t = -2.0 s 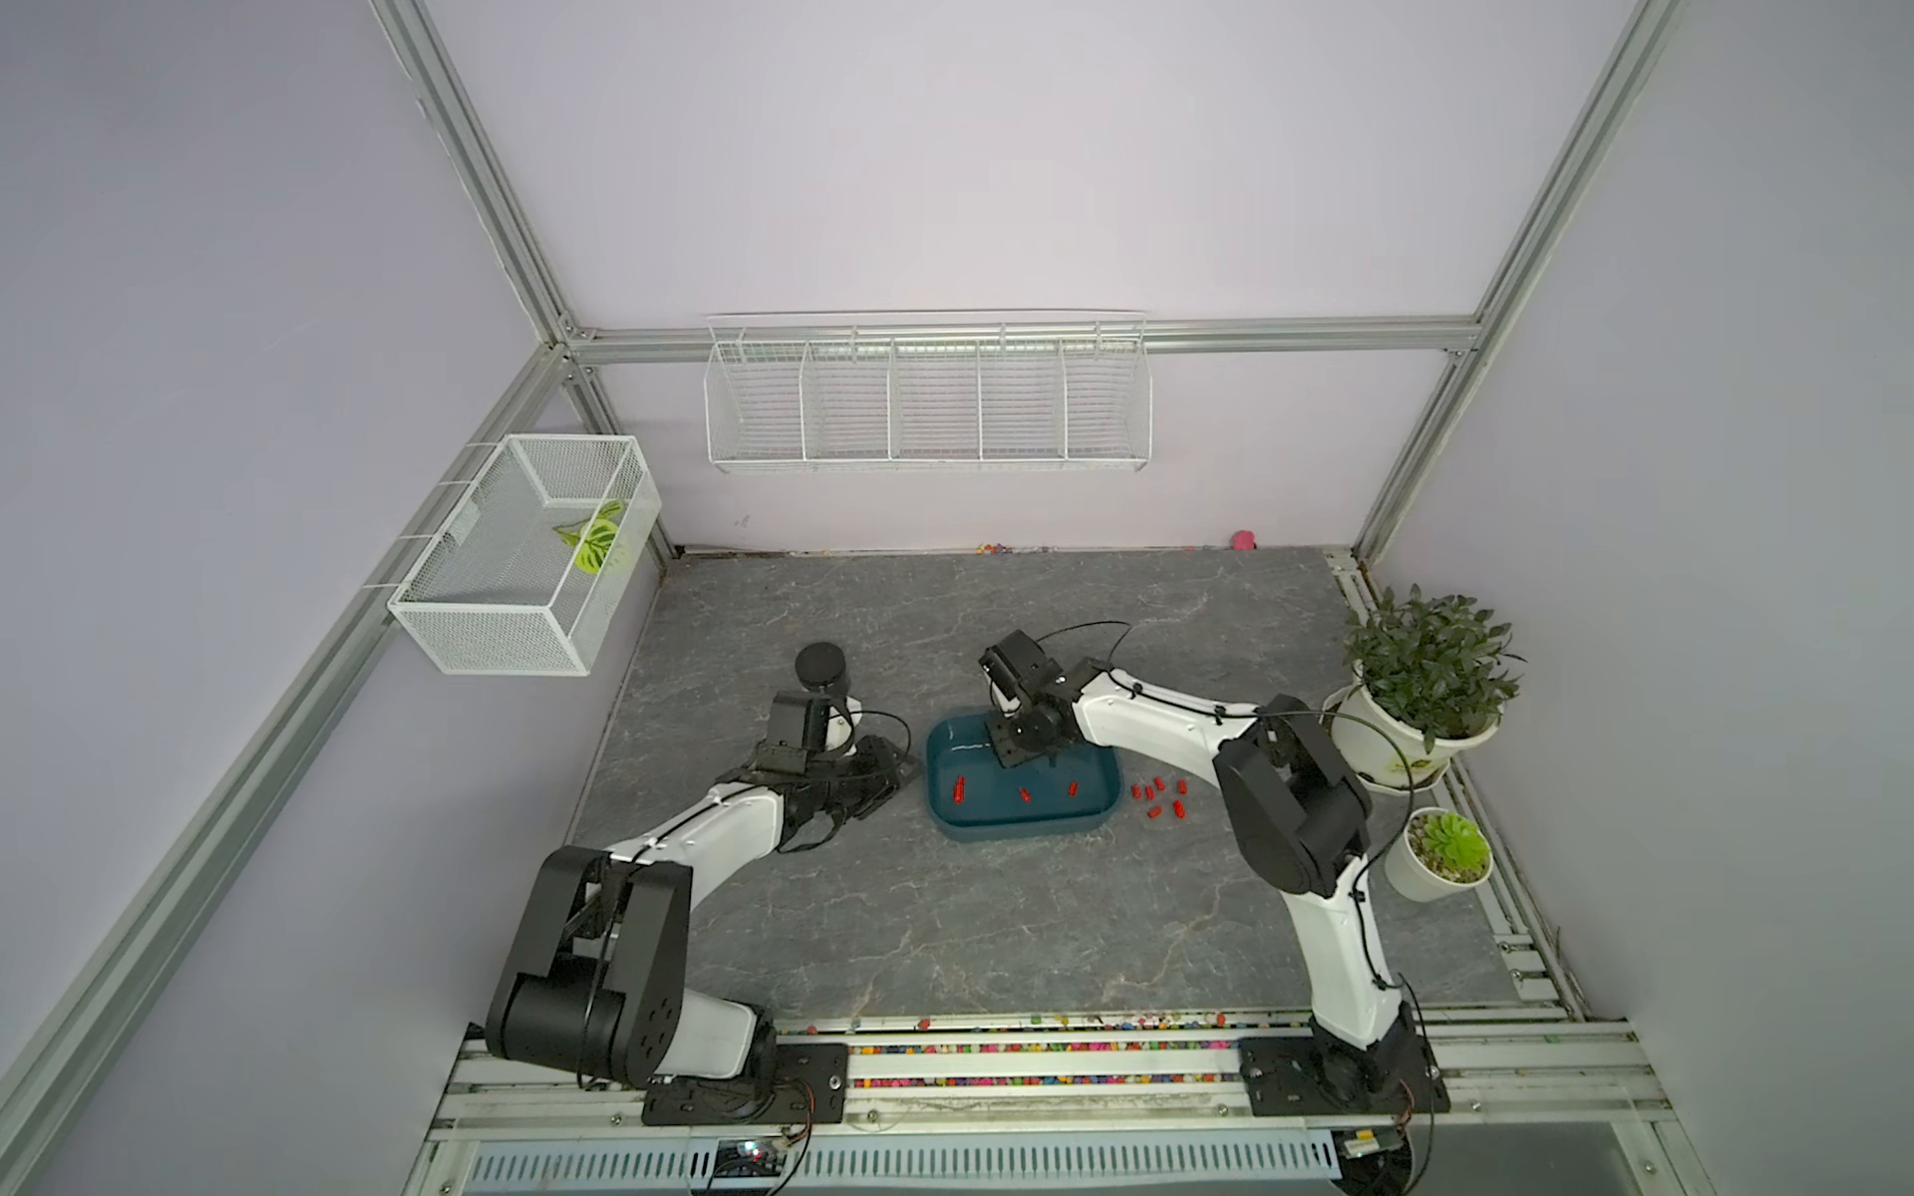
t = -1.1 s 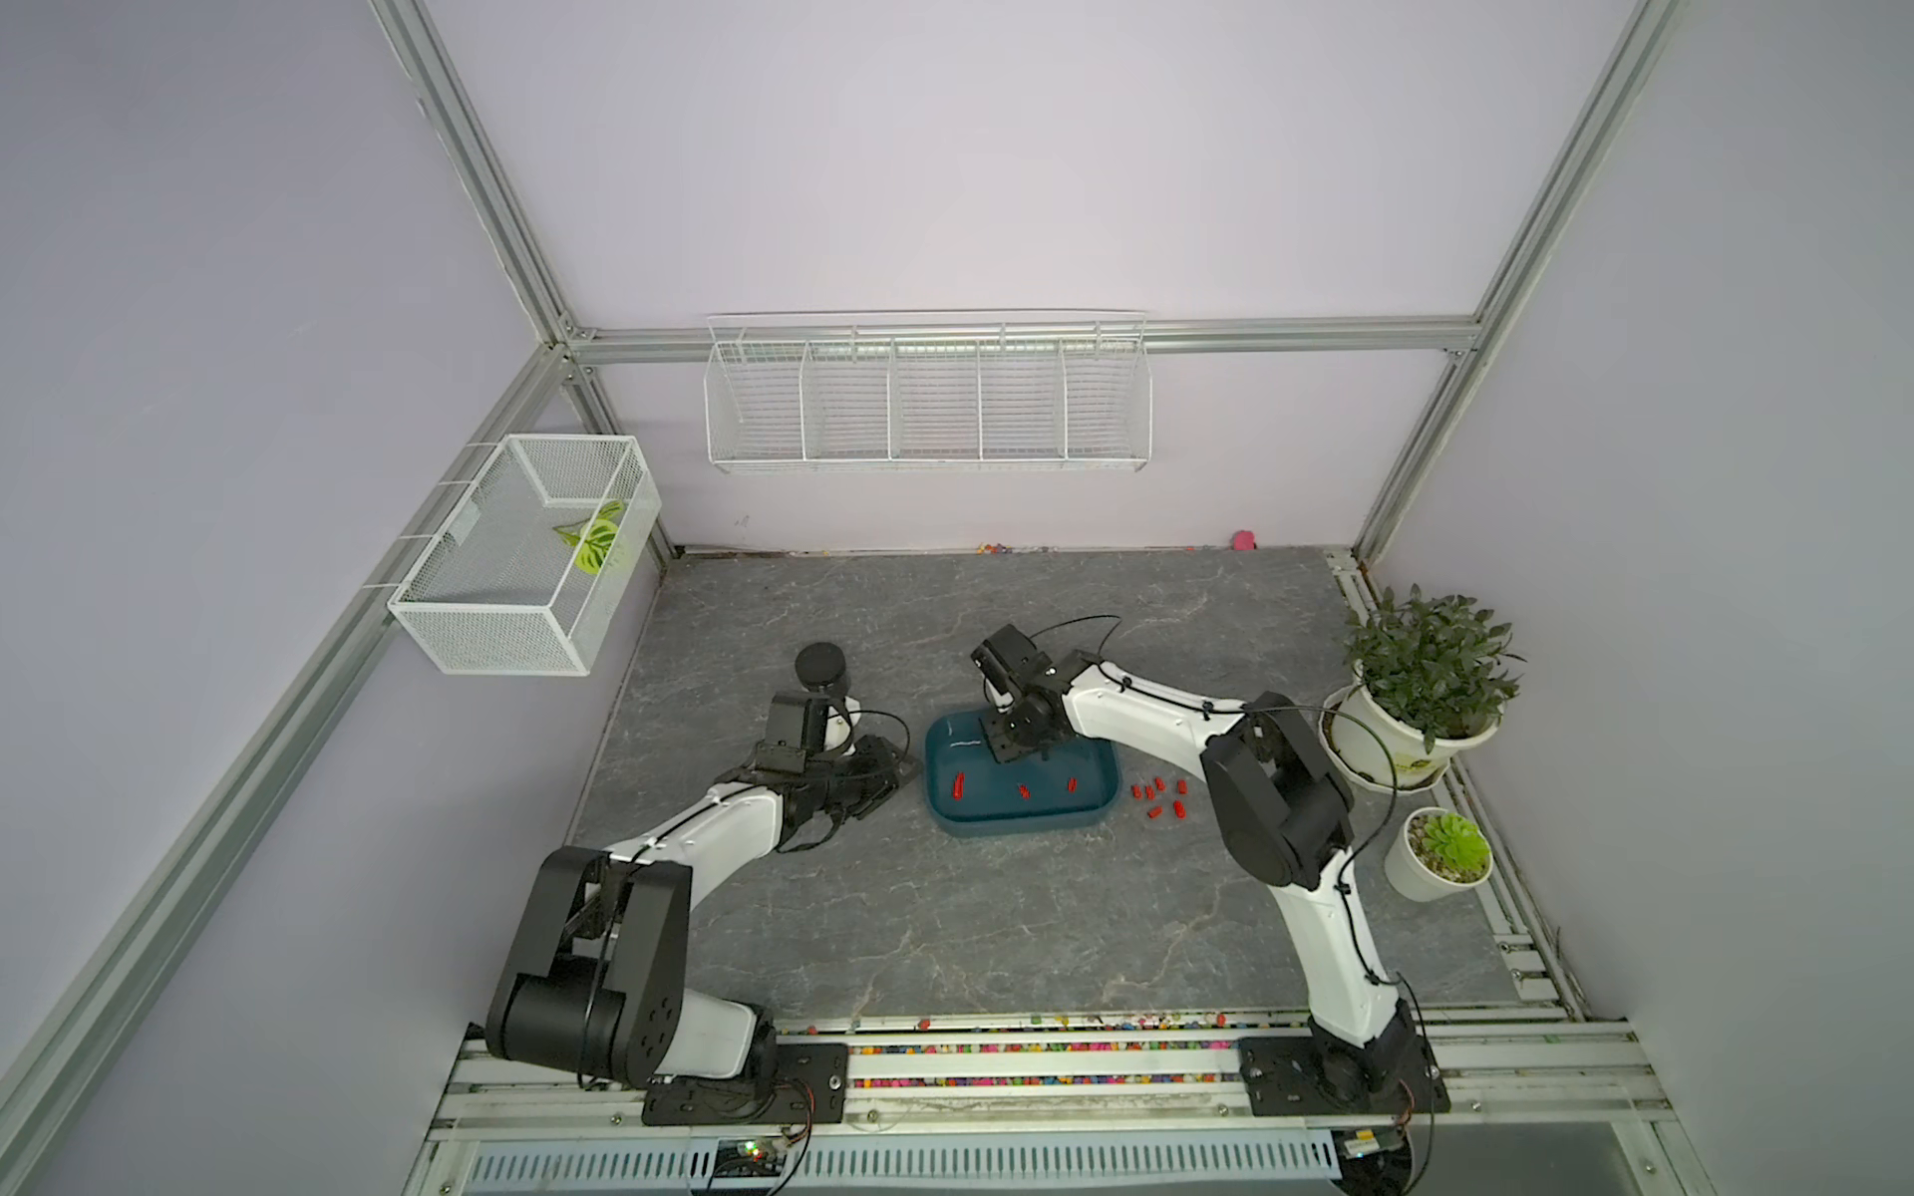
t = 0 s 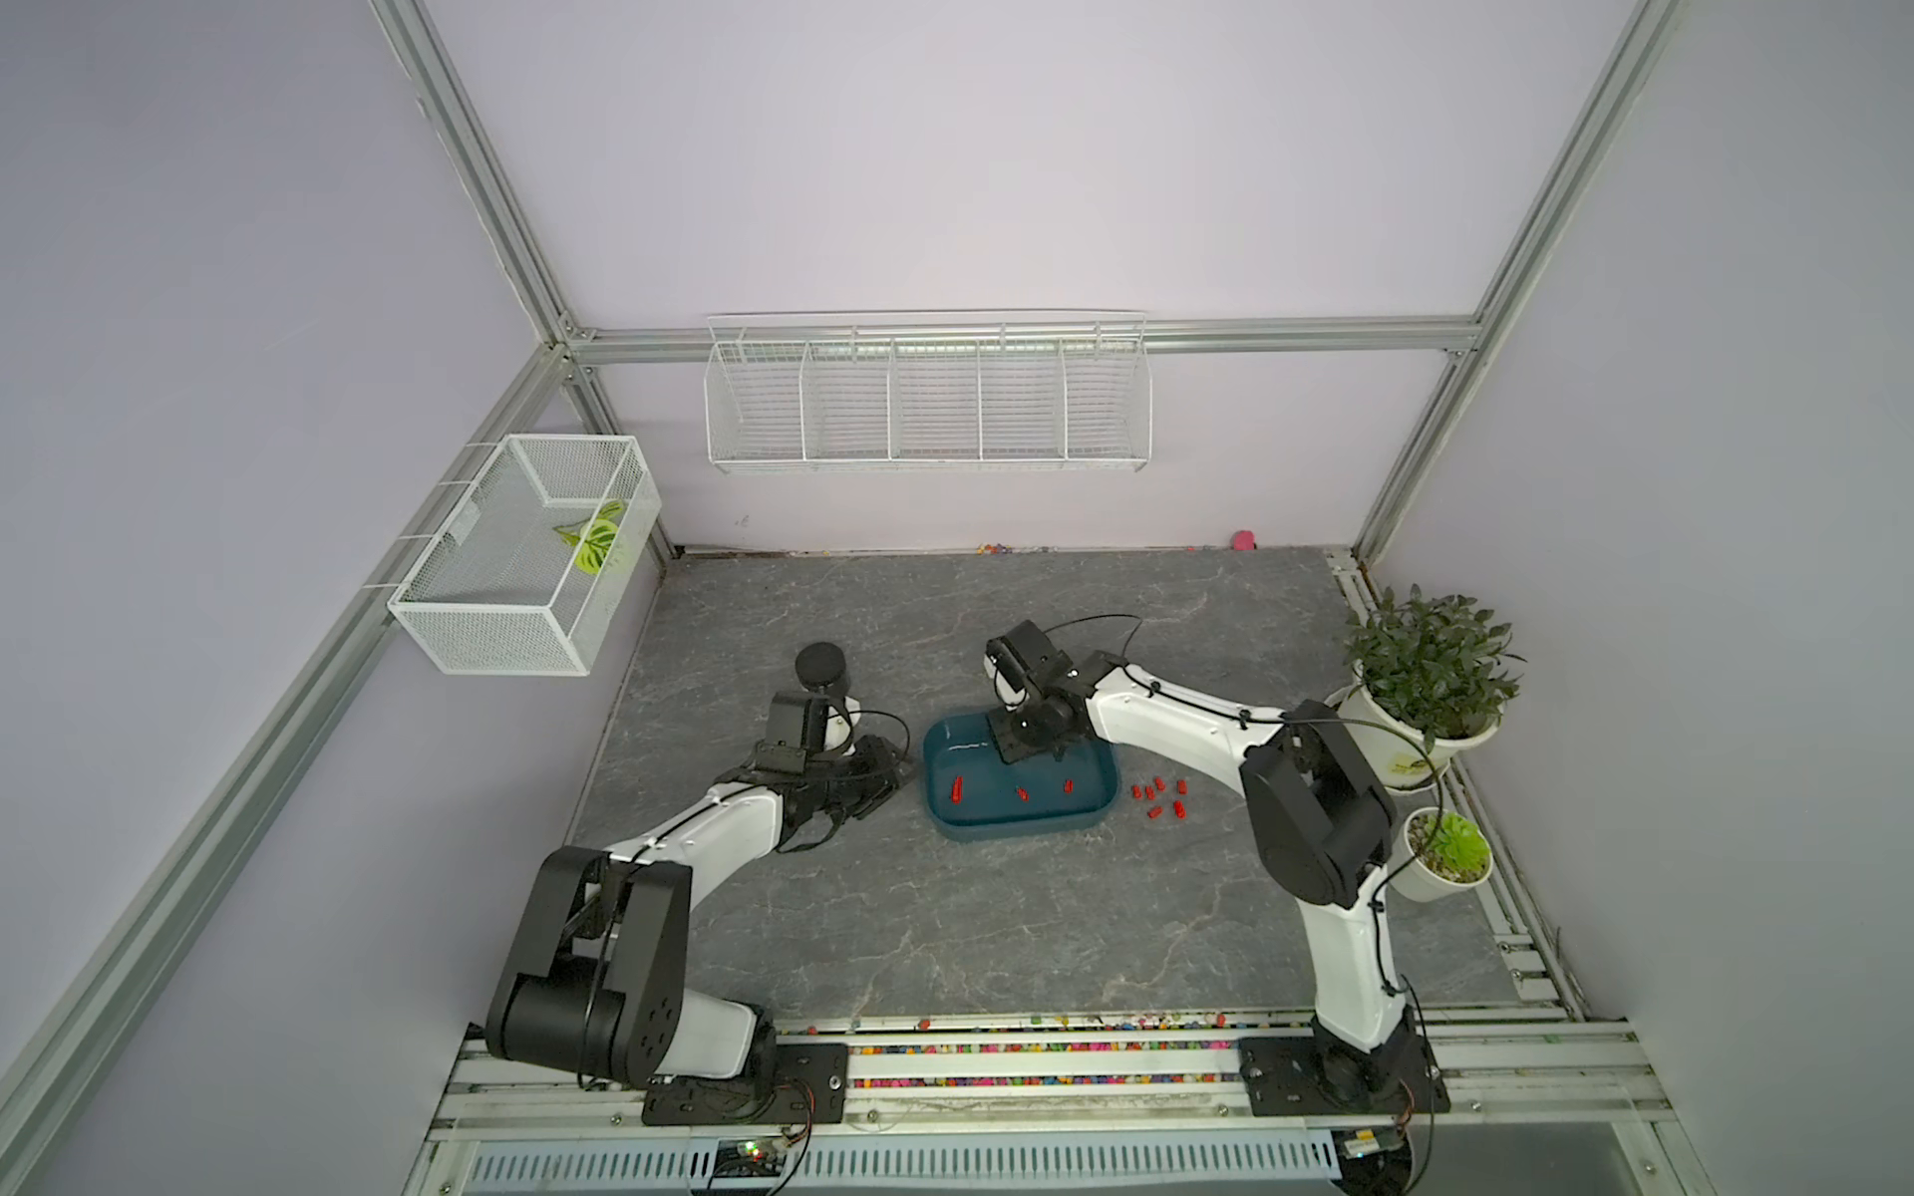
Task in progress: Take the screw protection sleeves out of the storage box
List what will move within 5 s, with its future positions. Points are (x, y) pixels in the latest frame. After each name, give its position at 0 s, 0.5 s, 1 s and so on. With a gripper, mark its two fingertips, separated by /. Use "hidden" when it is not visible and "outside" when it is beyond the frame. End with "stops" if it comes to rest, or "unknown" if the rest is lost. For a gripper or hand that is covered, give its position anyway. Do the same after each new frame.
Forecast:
robot's right gripper: (1006, 741)/(1011, 739) (1015, 728)/(1020, 726) (1036, 723)/(1041, 721) (1108, 712)/(1115, 710) (1152, 731)/(1159, 730) (1141, 749)/(1148, 749) (1135, 755)/(1141, 755) (1130, 759)/(1144, 759) (1129, 762)/(1145, 761) (1097, 724)/(1116, 719) (1048, 745)/(1066, 739)

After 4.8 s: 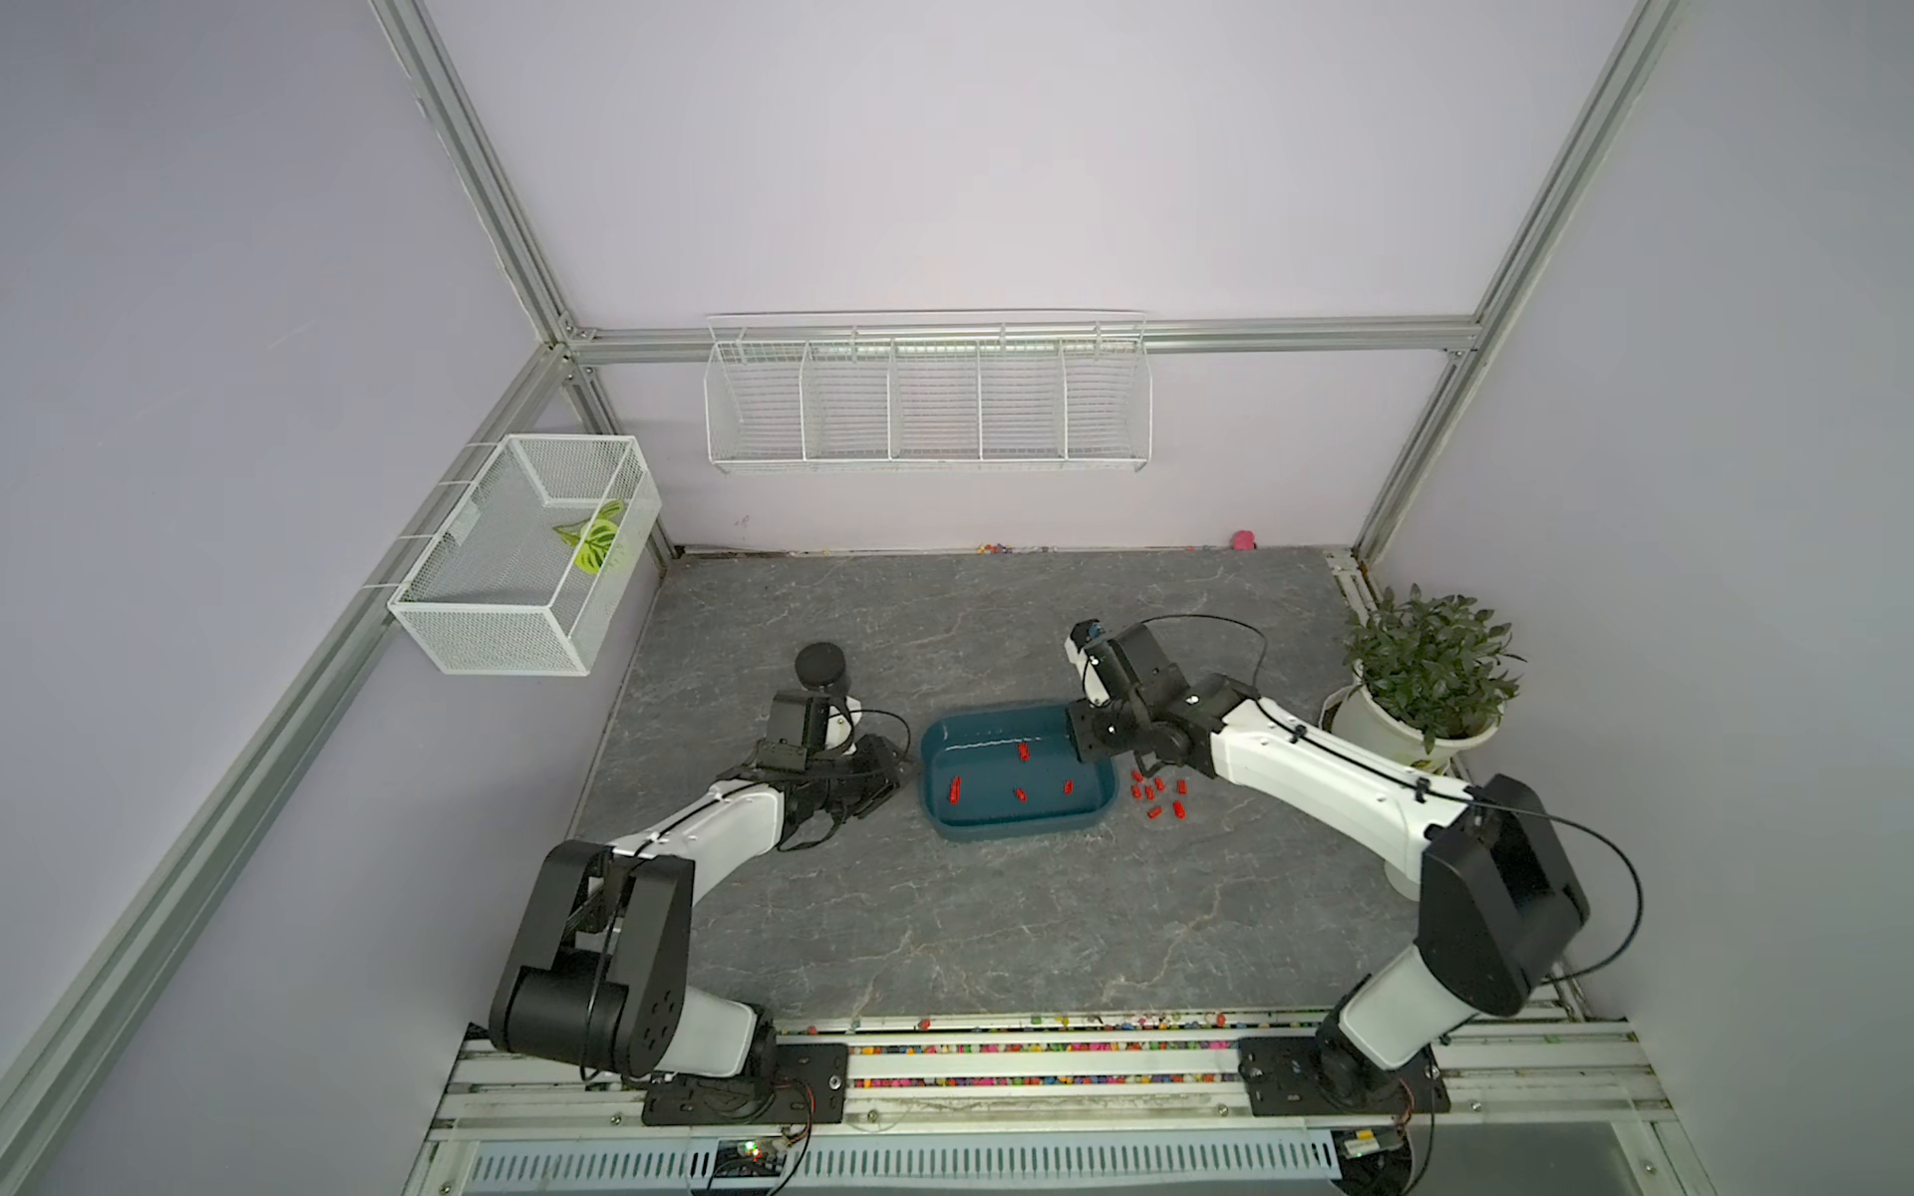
robot's right gripper: (1068, 727)/(1086, 722) (1019, 732)/(1037, 726) (1016, 751)/(1035, 746) (1013, 755)/(1033, 750) (1012, 756)/(1032, 751) (1011, 756)/(1028, 752) (1012, 753)/(1021, 750) (1014, 756)/(1019, 754) (1026, 741)/(1031, 740) (1075, 734)/(1080, 733) (1153, 735)/(1160, 735)

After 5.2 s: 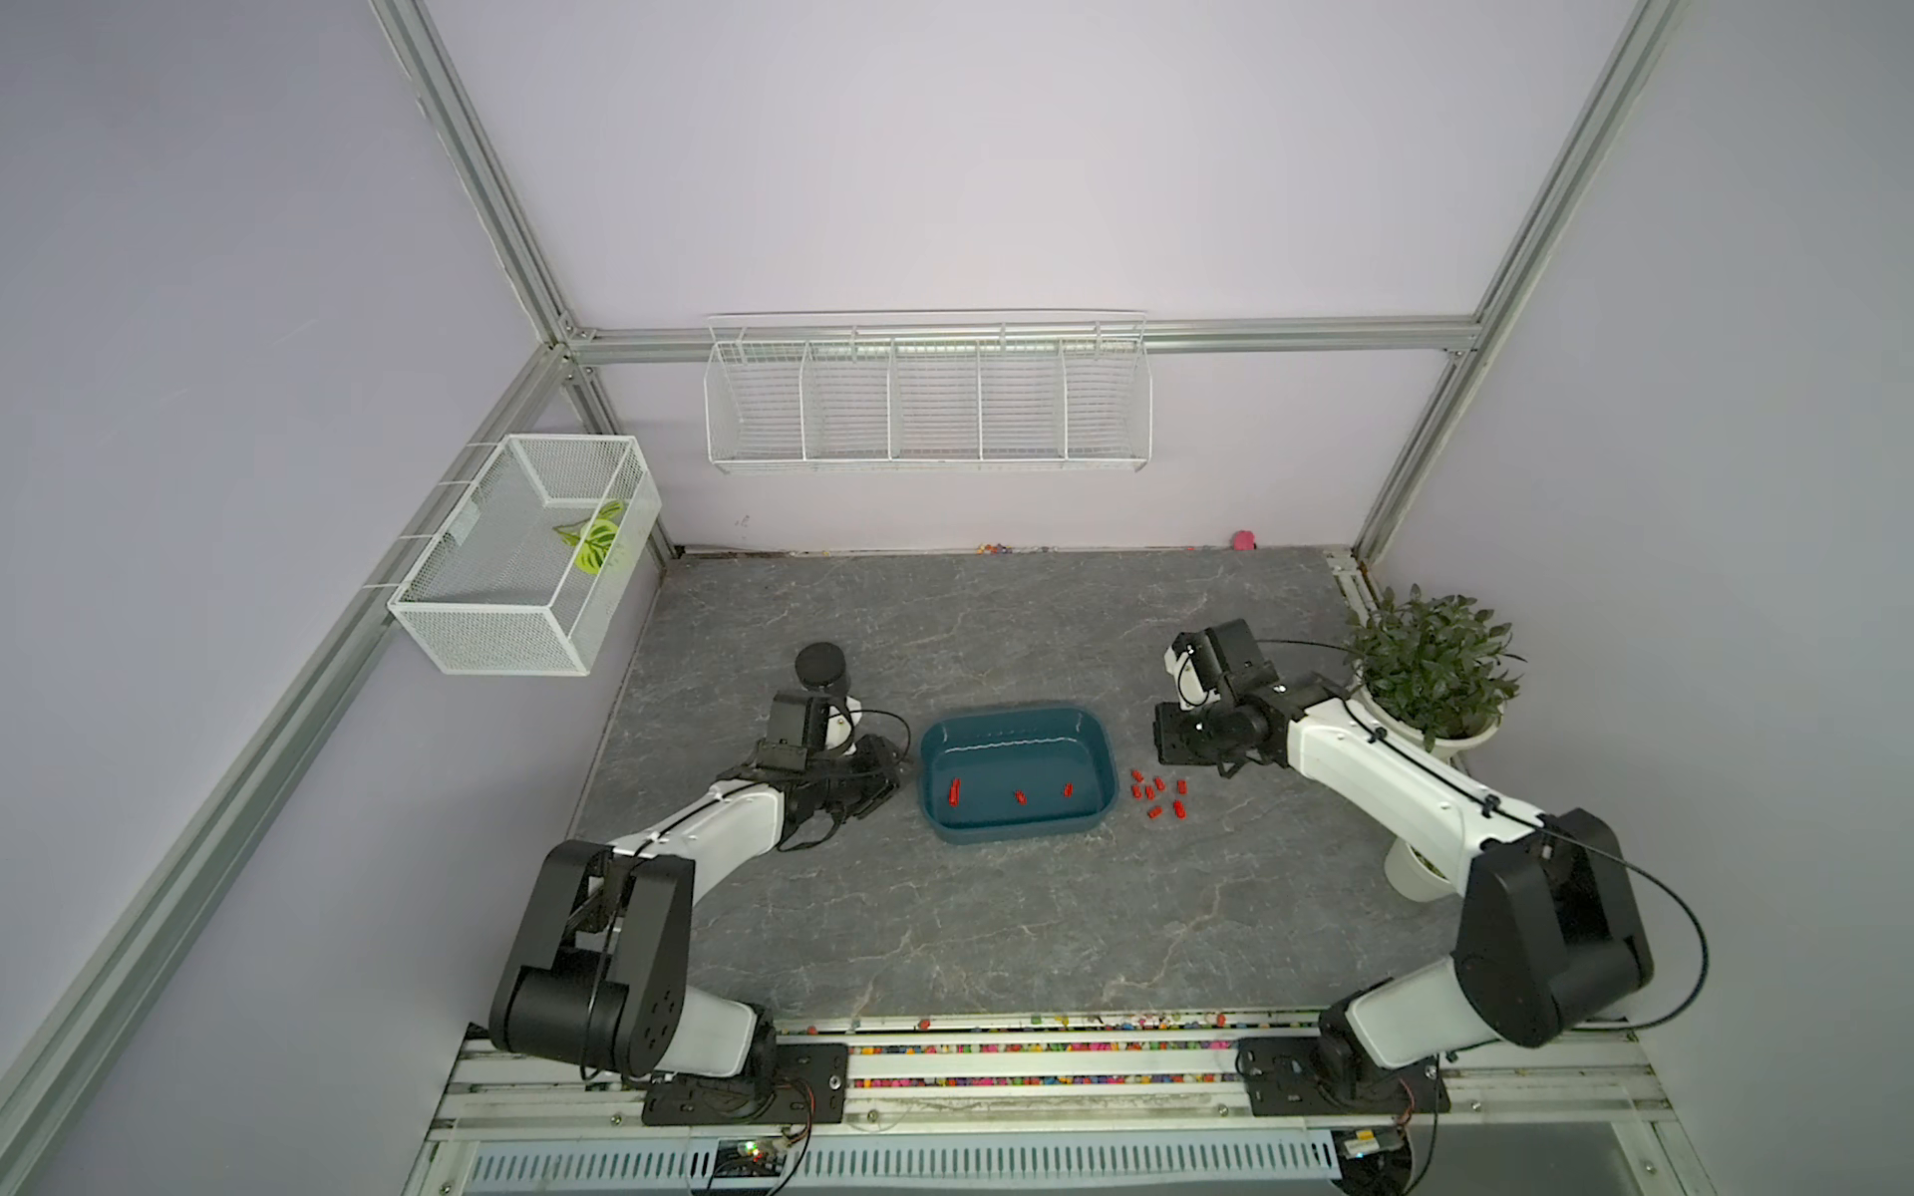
robot's left gripper: (903, 782)/(922, 767) (903, 782)/(922, 767) (903, 782)/(922, 767) (903, 775)/(922, 760) (902, 762)/(922, 747) (902, 766)/(925, 752) (911, 775)/(935, 763) (928, 761)/(944, 756) (933, 767)/(947, 764) (926, 763)/(932, 762) (906, 736)/(912, 736)
robot's right gripper: (1157, 744)/(1164, 744) (1164, 776)/(1171, 776) (1170, 770)/(1183, 770) (1166, 771)/(1186, 771) (1156, 740)/(1184, 741) (1119, 746)/(1144, 746) stops

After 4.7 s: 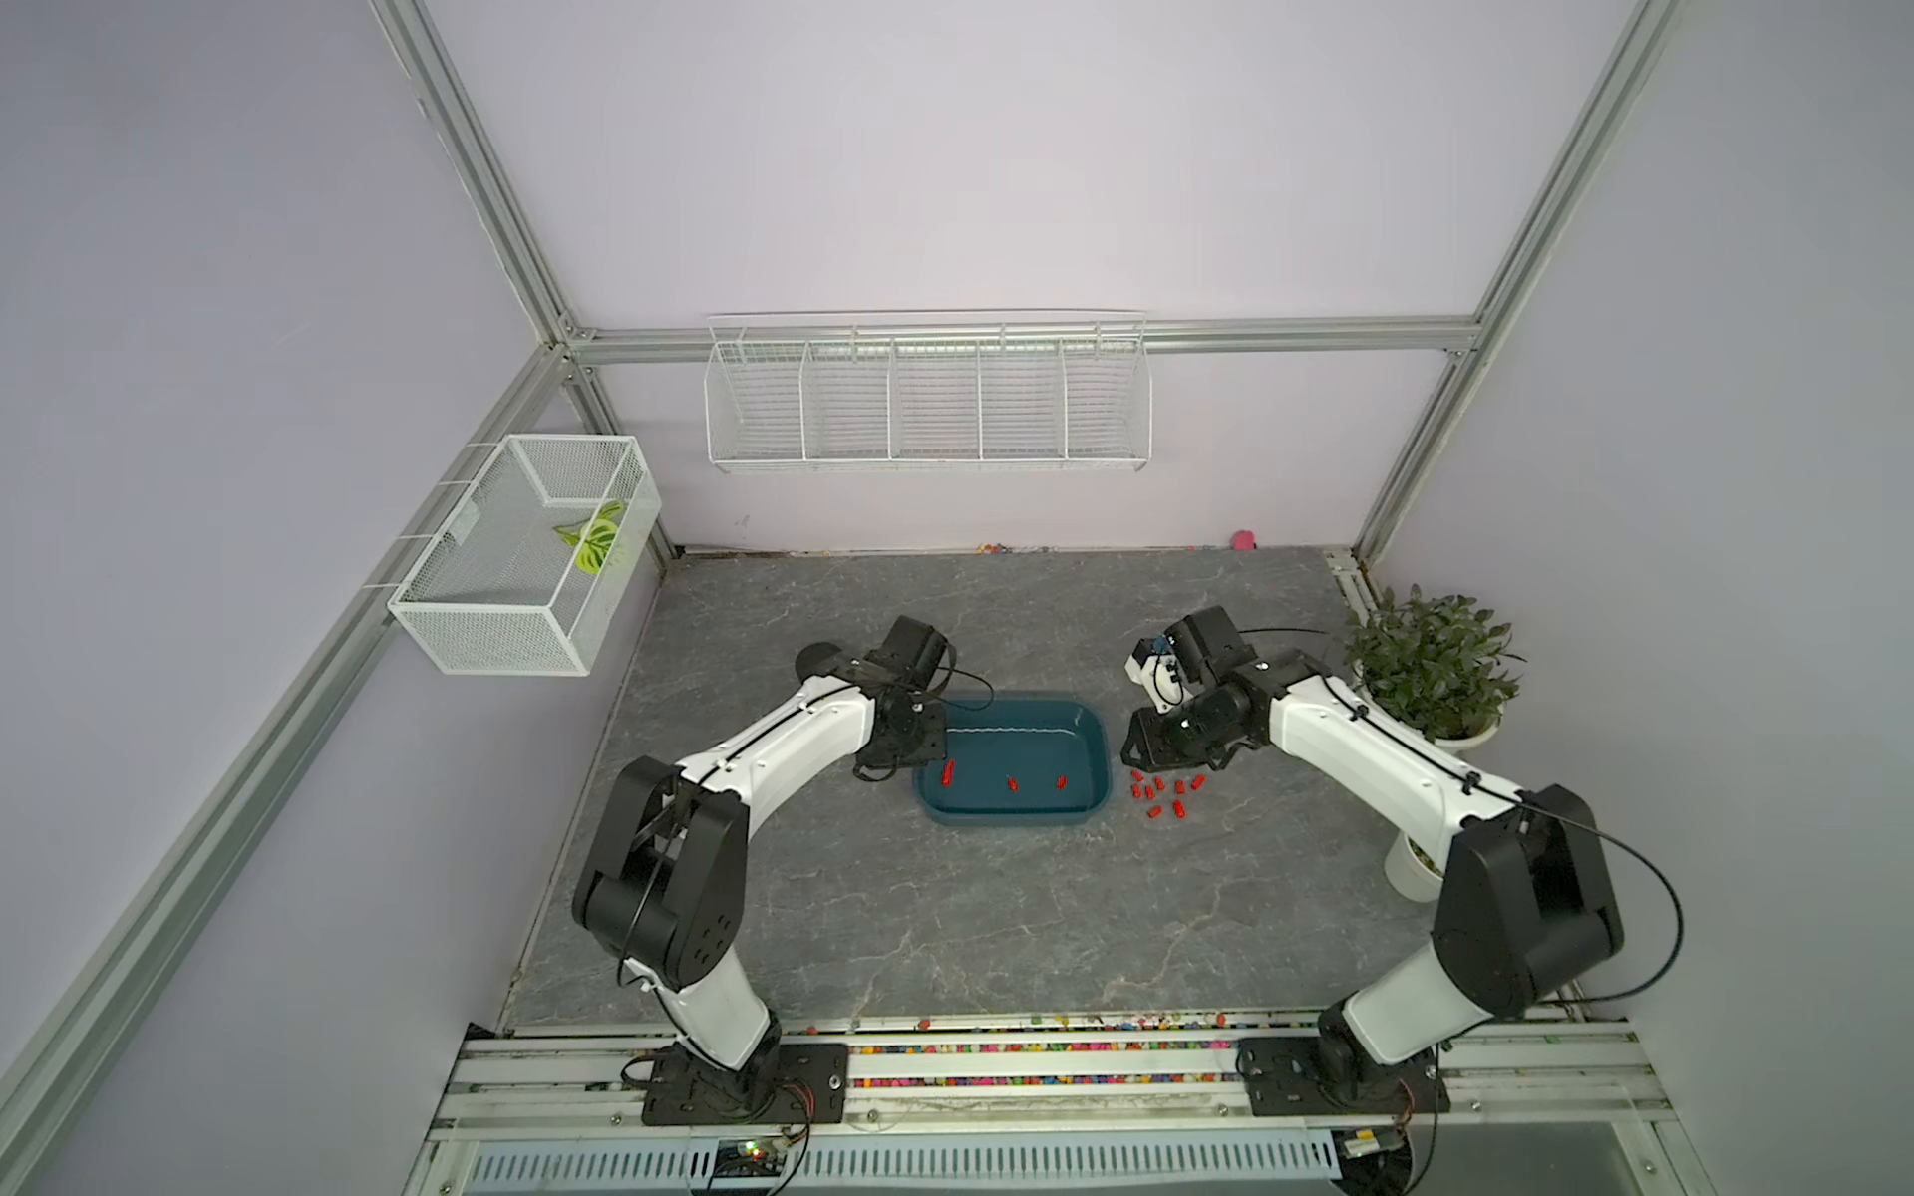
red screw sleeve: (1014, 786) (1039, 784) (1064, 781) (1075, 787) (1085, 792) (1082, 787) stops
red screw sleeve: (948, 777) (1001, 783) (1054, 788) (1074, 794) (1083, 798) (1079, 797) stops
robot's right gripper: (1123, 760)/(1142, 758) (1091, 753)/(1108, 749) (1021, 751)/(1040, 745) (1048, 739)/(1070, 732) (1062, 743)/(1084, 734) (1070, 747)/(1090, 737) (1095, 734)/(1118, 724) (1091, 736)/(1112, 727) (1072, 739)/(1088, 730) (1076, 752)/(1090, 744) (1074, 766)/(1087, 759)

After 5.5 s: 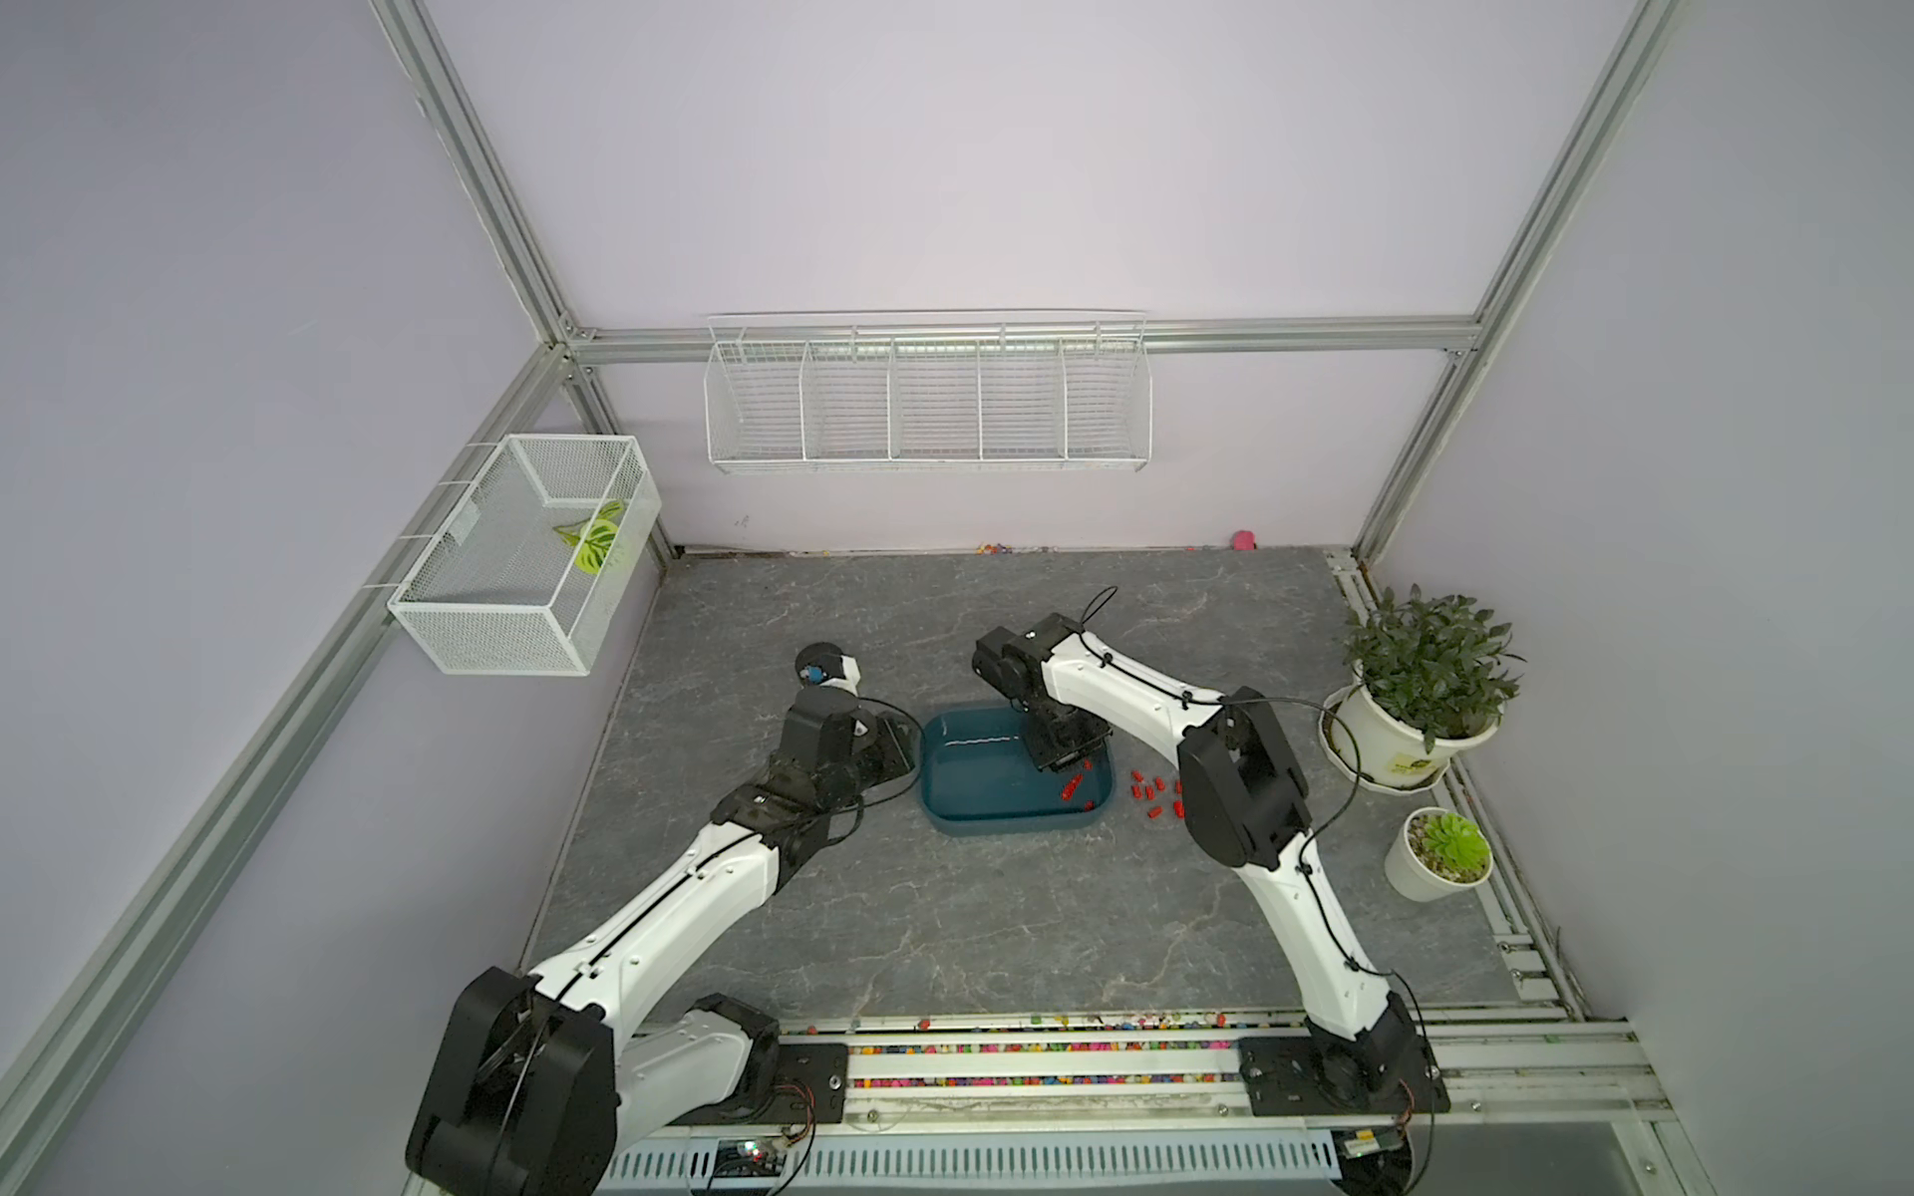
robot's right gripper: (1076, 764)/(1091, 757) (1085, 773)/(1098, 766) (1089, 770)/(1094, 768) (1071, 730)/(1076, 729) (1112, 733)/(1119, 731) (1172, 761)/(1179, 760) (1203, 798)/(1212, 798) (1192, 802)/(1206, 801) (1145, 760)/(1166, 758) (1102, 779)/(1126, 774) (1105, 779)/(1112, 778)

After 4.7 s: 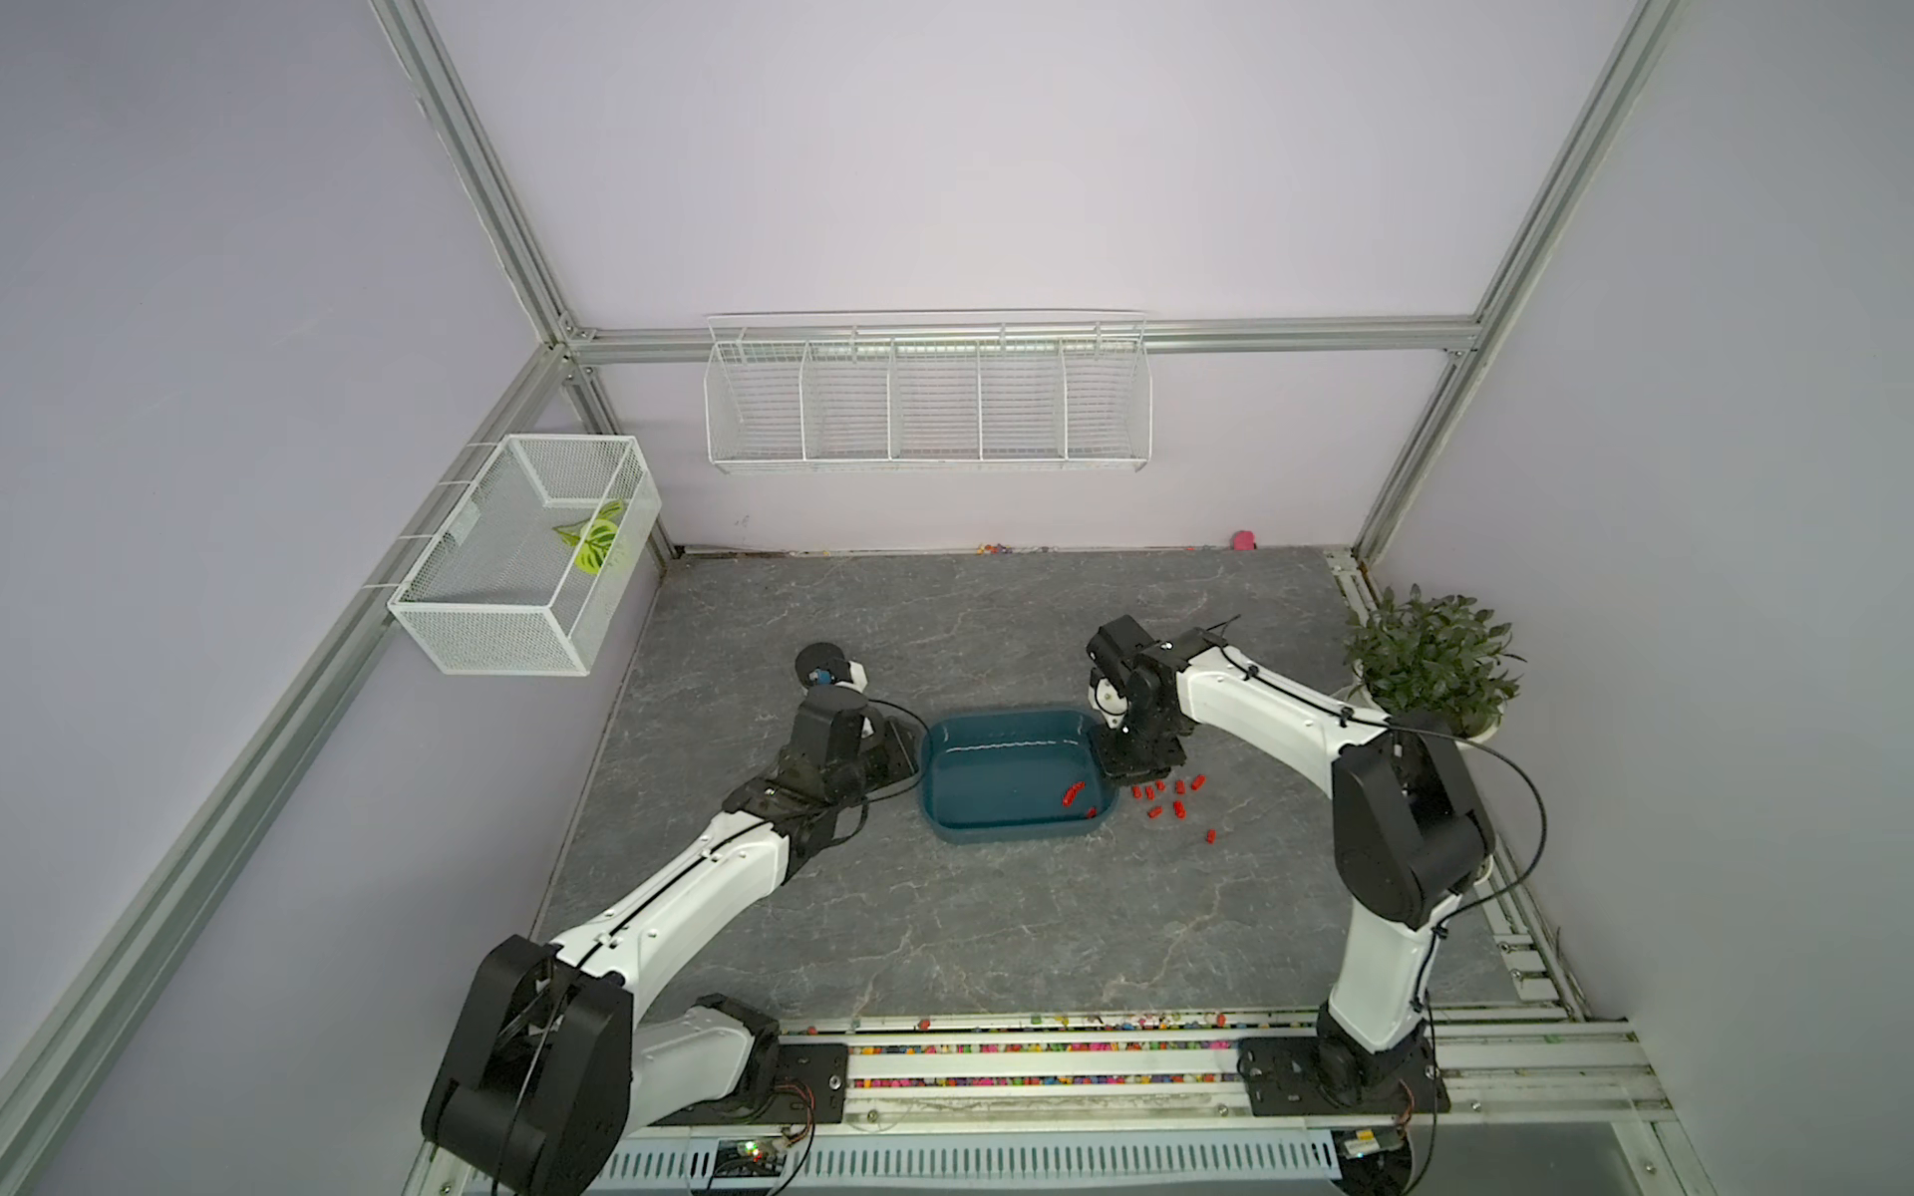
red screw sleeve: (1077, 789) (1071, 791) (1063, 792) (1068, 768) (1052, 754) (1041, 744) (1041, 742) (1041, 742) (1041, 742) hidden hidden
red screw sleeve: (1068, 798) (1064, 804) (1039, 807) (999, 783) (981, 766) (969, 753) (969, 751) (969, 750) (969, 750) hidden hidden
robot's left gripper: (902, 738)/(918, 731) (901, 737)/(918, 731) (901, 736)/(918, 729) (901, 735)/(917, 728) (901, 734)/(917, 727) (901, 735)/(917, 728) (900, 736)/(916, 730) (868, 748)/(880, 738) stops
robot's right gripper: (1104, 786)/(1124, 783) (1106, 772)/(1111, 771) (1122, 792)/(1127, 791) (1136, 777)/(1141, 777) (1115, 796)/(1120, 796) (1103, 775)/(1112, 775) (1100, 749)/(1126, 746) (995, 728)/(1015, 722) (952, 742)/(972, 731) (951, 748)/(971, 736) (952, 757)/(975, 744)

